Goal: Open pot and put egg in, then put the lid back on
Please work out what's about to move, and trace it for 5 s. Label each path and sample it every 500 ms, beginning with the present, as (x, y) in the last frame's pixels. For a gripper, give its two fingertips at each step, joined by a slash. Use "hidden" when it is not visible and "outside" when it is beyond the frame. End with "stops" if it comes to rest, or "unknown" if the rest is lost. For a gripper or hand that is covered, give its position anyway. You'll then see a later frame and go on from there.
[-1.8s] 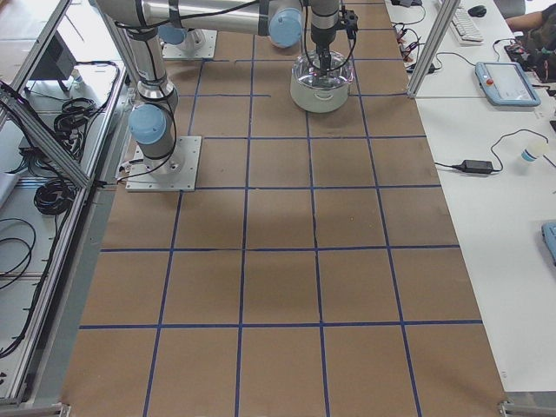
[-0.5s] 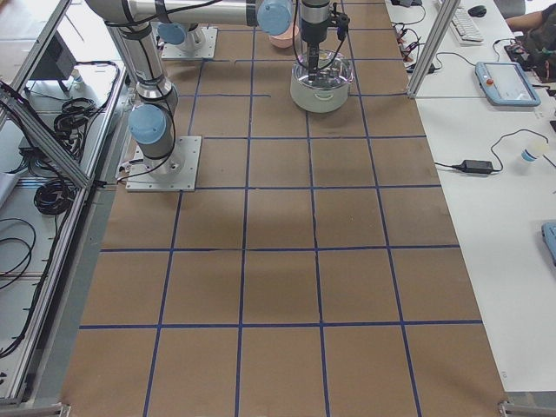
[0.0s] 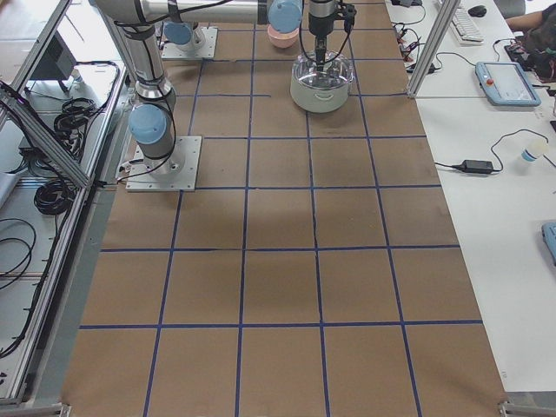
glass pot lid: (322, 70) (322, 70) (322, 70) (322, 69) (322, 69) (323, 68) (324, 69) (325, 71) (325, 74) (322, 80) (320, 84)
robot's left gripper: outside outside/(277, 9) (277, 17)/(276, 28) (283, 24)/(280, 34) (283, 27)/(278, 36) (284, 27)/(279, 36) (287, 29)/(281, 38) (287, 32)/(282, 41) stops
robot's right gripper: (321, 51)/(320, 70) (333, 44)/(331, 62) (329, 47)/(327, 63) (327, 49)/(326, 64) (325, 53)/(324, 64) (324, 55)/(323, 64) (326, 54)/(326, 62) (329, 53)/(328, 61) (328, 60)/(328, 69) (326, 68)/(327, 79) (326, 70)/(326, 81)

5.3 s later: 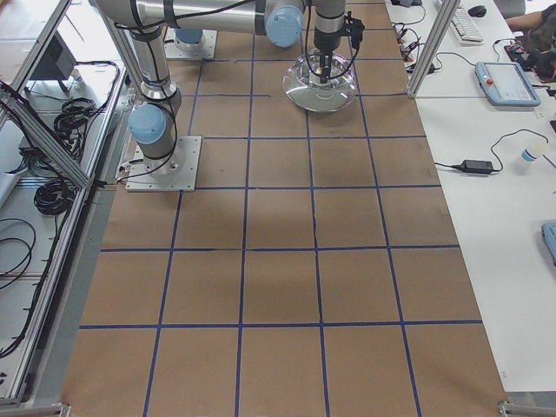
robot's left gripper: (286, 37)/(283, 44) (287, 37)/(283, 43) (288, 35)/(284, 42) (289, 31)/(285, 38) (290, 19)/(287, 25) (309, 18)/(308, 25) (328, 49)/(329, 57) (324, 71)/(324, 79) (320, 76)/(319, 84) (320, 72)/(320, 84) (321, 61)/(320, 74)

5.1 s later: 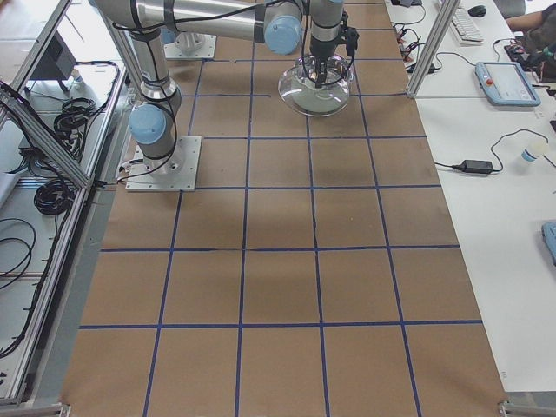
glass pot lid: (314, 89) (319, 80) (323, 71) (325, 65) (324, 66) stops
robot's left gripper: (318, 51)/(317, 63) (303, 6)/(302, 18) outside outside stops
robot's right gripper: (318, 75)/(319, 86) (318, 72)/(318, 83) (327, 58)/(326, 67) (330, 51)/(328, 60) (329, 52)/(327, 61) (328, 54)/(326, 62) (328, 54)/(326, 63) (328, 55)/(326, 63) (328, 53)/(325, 63) (327, 53)/(325, 64) (329, 57)/(327, 68)

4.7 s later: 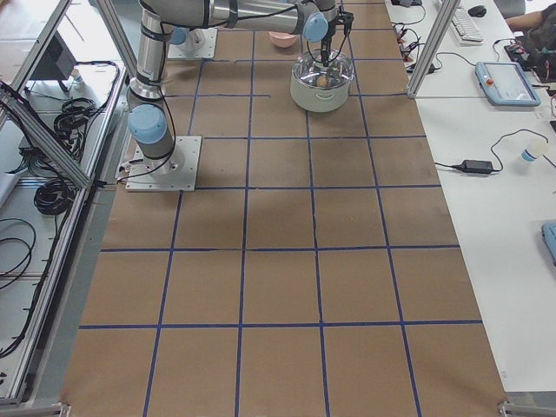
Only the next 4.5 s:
robot's right gripper: (328, 55)/(326, 66) (329, 57)/(328, 68) (332, 54)/(330, 66) (336, 52)/(334, 64) (333, 56)/(332, 68) (332, 59)/(331, 70) (332, 59)/(331, 70) (337, 58)/(335, 69) stops

